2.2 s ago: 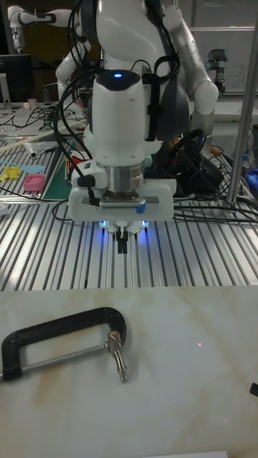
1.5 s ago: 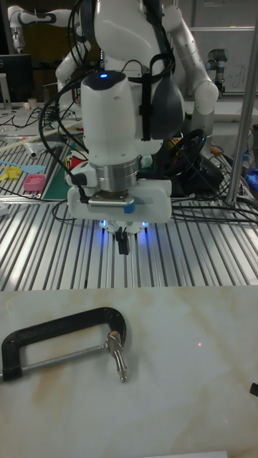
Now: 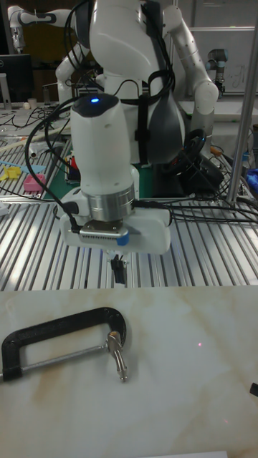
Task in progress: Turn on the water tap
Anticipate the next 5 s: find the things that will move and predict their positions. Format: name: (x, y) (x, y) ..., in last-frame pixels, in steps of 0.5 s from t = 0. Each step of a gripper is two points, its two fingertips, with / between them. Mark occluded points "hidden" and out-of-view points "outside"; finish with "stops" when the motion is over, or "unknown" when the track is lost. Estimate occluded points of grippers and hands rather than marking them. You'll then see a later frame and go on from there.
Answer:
robot gripper: (118, 283)/(123, 283) (116, 286)/(121, 287) (115, 289)/(121, 290) (115, 288)/(121, 290) (115, 288)/(121, 289) (112, 293)/(117, 294) (109, 302)/(114, 303) (107, 317)/(111, 318) (107, 328)/(112, 330) (107, 336)/(112, 337) (107, 344)/(111, 346)

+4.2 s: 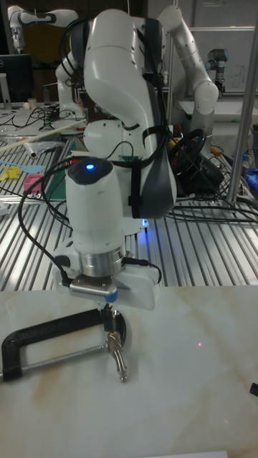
metal tap handle: (115, 340) (115, 340) (115, 340) (115, 340) (115, 340) (116, 340) (117, 340) (120, 339) (122, 338) (123, 336) (124, 334)
robot gripper: (108, 331)/(112, 332) (107, 339)/(112, 341) (106, 348)/(111, 349) (107, 354)/(111, 355) (108, 356)/(112, 357) (109, 358)/(114, 359) (112, 357)/(117, 358) (119, 353)/(123, 354) (124, 349)/(128, 350) (128, 346)/(132, 347) (131, 341)/(136, 343)

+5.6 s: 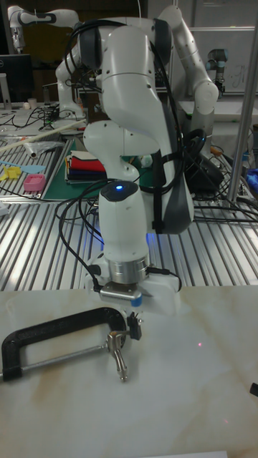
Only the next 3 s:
robot gripper: (133, 338)/(138, 340) (133, 336)/(137, 338) (132, 334)/(136, 335) (133, 324)/(137, 325) (135, 313)/(139, 314) (134, 303)/(139, 304) (131, 289)/(136, 289)

